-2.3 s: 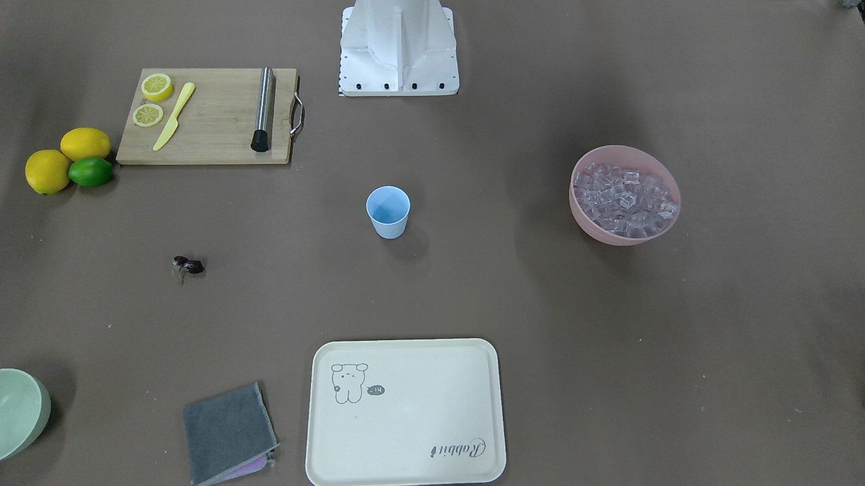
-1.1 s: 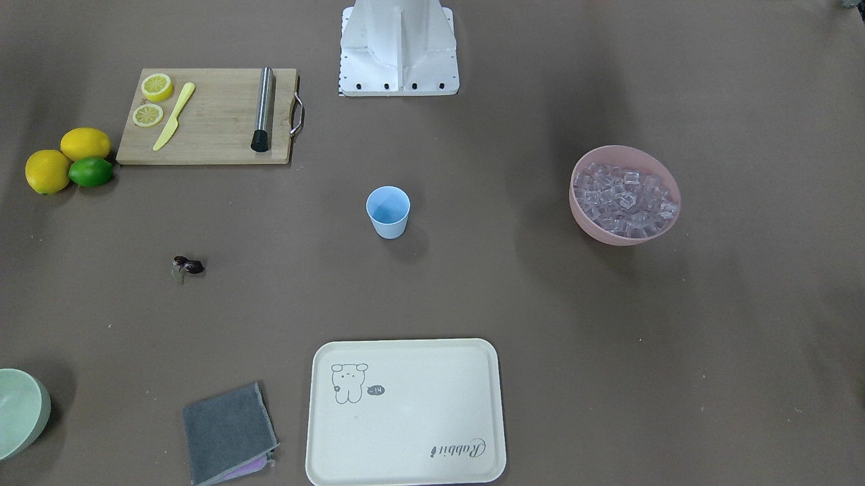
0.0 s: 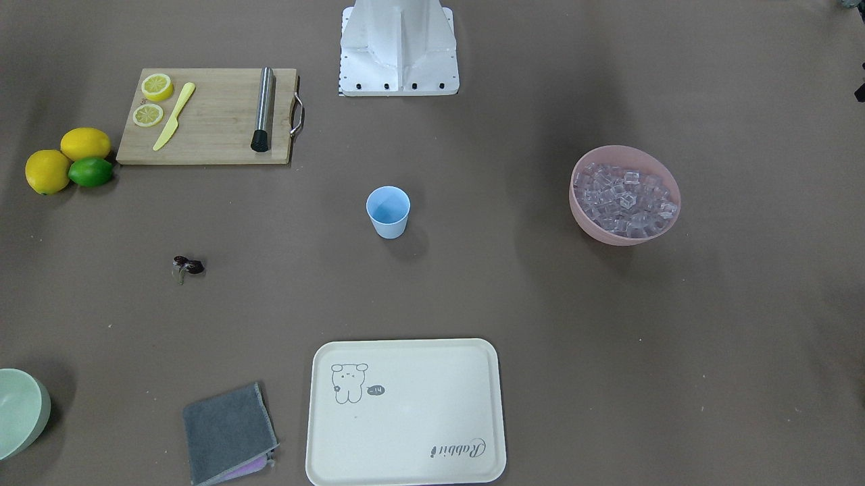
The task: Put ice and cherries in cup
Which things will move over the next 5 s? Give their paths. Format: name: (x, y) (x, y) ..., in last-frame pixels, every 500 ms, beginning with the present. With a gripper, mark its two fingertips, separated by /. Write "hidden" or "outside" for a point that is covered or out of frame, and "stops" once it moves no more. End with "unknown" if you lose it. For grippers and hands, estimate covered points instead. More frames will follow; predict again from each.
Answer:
robot's left gripper: outside/(861, 100) outside/(857, 97) outside/(842, 102) (838, 126)/(789, 117) (748, 144)/(698, 130) (698, 159)/(648, 149) (667, 168)/(623, 161) (646, 175)/(610, 170) (642, 178)/(617, 174) stops

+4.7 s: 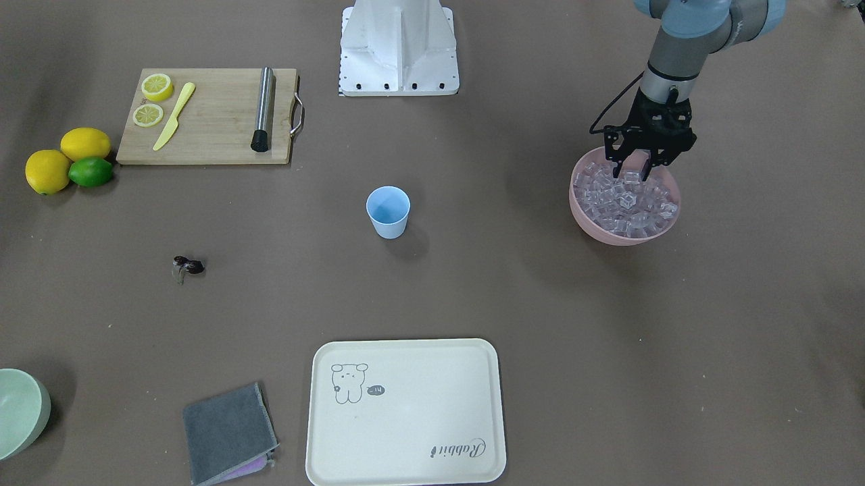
clear ice cube: (631, 178) (638, 171) (643, 164) (569, 155) (491, 179) (414, 203) (390, 210) (396, 207) hidden hidden hidden
robot's left gripper: (642, 179)/(616, 177) (642, 180)/(621, 178) (648, 169)/(634, 168) (559, 155)/(545, 153) (446, 172)/(431, 170) (398, 211)/(383, 209) (389, 215)/(375, 213) (405, 210)/(390, 208) (401, 202)/(384, 199) (414, 198)/(366, 191) (497, 202)/(449, 190)
robot's right gripper: outside outside outside outside outside outside outside outside outside outside (23, 179)/outside

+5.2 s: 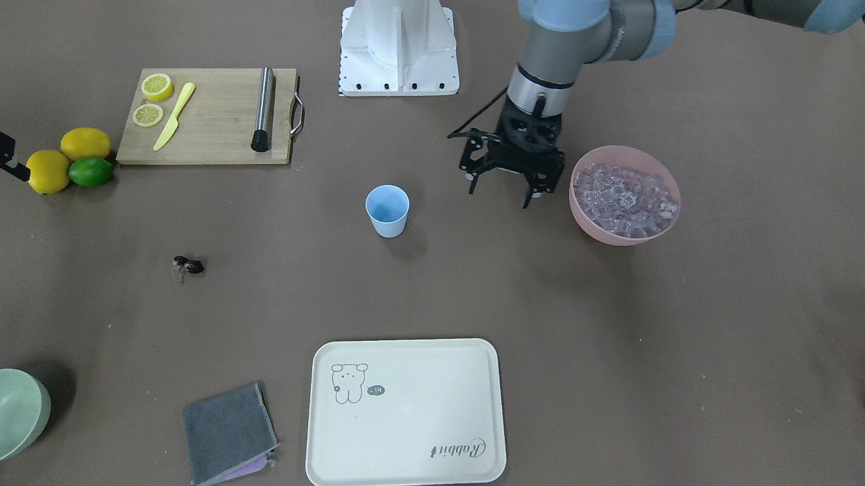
clear ice cube: (618, 188) (618, 188) (618, 188) (618, 188) (618, 188) (618, 188) (618, 189) (617, 190) (609, 177) (555, 172) (465, 180)
robot's left gripper: (554, 209)/(506, 196) (653, 191)/(603, 183) (663, 179)/(613, 178) (647, 177)/(606, 177) (632, 183)/(601, 183) (629, 187)/(599, 187) (626, 189)/(601, 189) (621, 190)/(610, 190) (623, 177)/(612, 177) (553, 163)/(540, 163) (452, 170)/(440, 170)
robot's right gripper: (25, 178)/outside (25, 168)/outside (28, 158)/outside (30, 156)/outside (30, 154)/outside (30, 153)/outside (31, 152)/outside (35, 143)/outside (36, 138)/outside (36, 138)/outside (32, 150)/outside

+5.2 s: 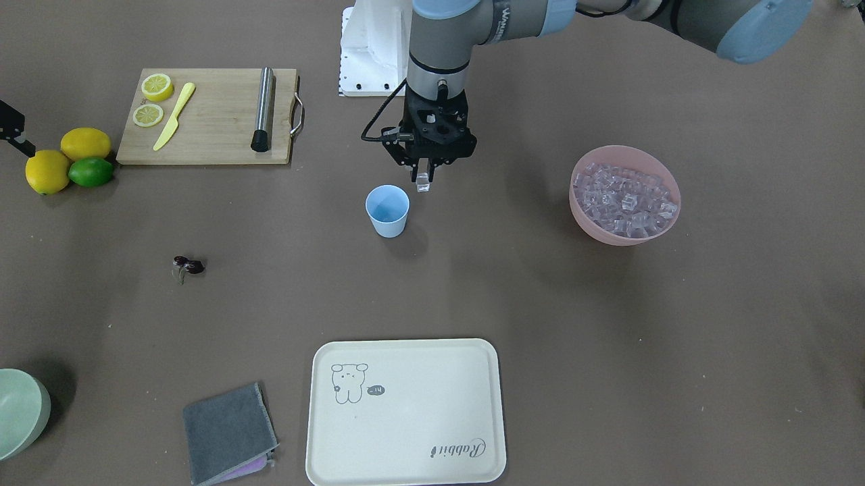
clear ice cube: (423, 184) (409, 188) (399, 194) (393, 201) (387, 216) stops
robot's left gripper: (429, 178)/(417, 178) (413, 186)/(401, 186) (402, 192)/(390, 193) (401, 196)/(388, 196) (417, 188)/(369, 189) (479, 188)/(430, 186) (582, 189)/(531, 181) (639, 162)/(589, 161) (619, 155)/(577, 168) (624, 156)/(595, 178) (623, 166)/(611, 185)
robot's right gripper: (31, 155)/outside (31, 156)/outside (31, 155)/outside (31, 155)/outside (31, 155)/outside (30, 153)/outside (29, 152)/outside (30, 153)/outside (44, 151)/outside (49, 150)/outside (64, 156)/(10, 181)

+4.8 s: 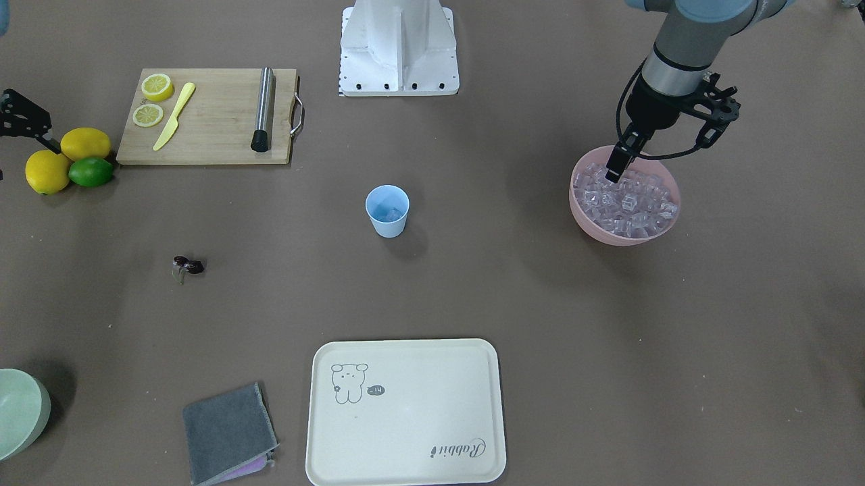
clear ice cube: (595, 205) (595, 205) (595, 205) (595, 205) (595, 205) (595, 202) (595, 188) (595, 174) (566, 168) (489, 178) (411, 188)
robot's left gripper: (629, 159)/(610, 181) (617, 178)/(606, 199) (610, 191)/(601, 211) (602, 187)/(594, 207) (603, 186)/(595, 206) (597, 185)/(588, 204) (593, 187)/(586, 202) (593, 176)/(589, 184) (574, 156)/(570, 163) (475, 156)/(468, 163) (387, 176)/(377, 181)
robot's right gripper: (57, 153)/(3, 177) (74, 163)/(21, 190) (80, 167)/(26, 195) (82, 168)/(29, 197) (83, 167)/(30, 195) (83, 166)/(30, 195) (81, 165)/(29, 193) (79, 163)/(27, 191) (85, 162)/(34, 189) (115, 169)/(63, 195) (133, 179)/(80, 201)

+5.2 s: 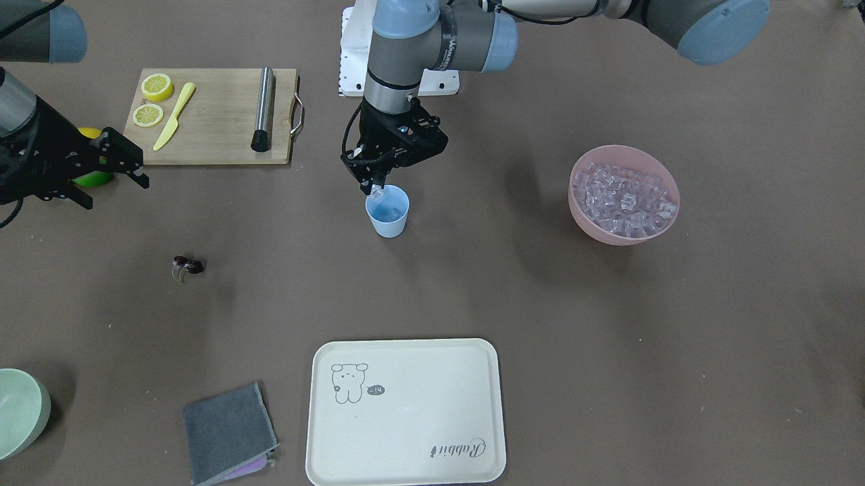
clear ice cube: (376, 193) (382, 193) (387, 196) (388, 204) (389, 213) stops
robot's left gripper: (377, 188)/(367, 192) (377, 186)/(365, 189) (393, 191)/(381, 194) (405, 181)/(365, 191) (407, 179)/(363, 189) (410, 182)/(366, 193) stops
robot's right gripper: (144, 187)/(91, 206) (170, 191)/(119, 207) (189, 193)/(138, 209) (207, 213)/(160, 227) (217, 254)/(176, 261) (213, 260)/(176, 263) (212, 264)/(189, 265) (208, 264)/(185, 265) (200, 265)/(182, 266) (197, 266)/(183, 266) (190, 267)/(185, 267)

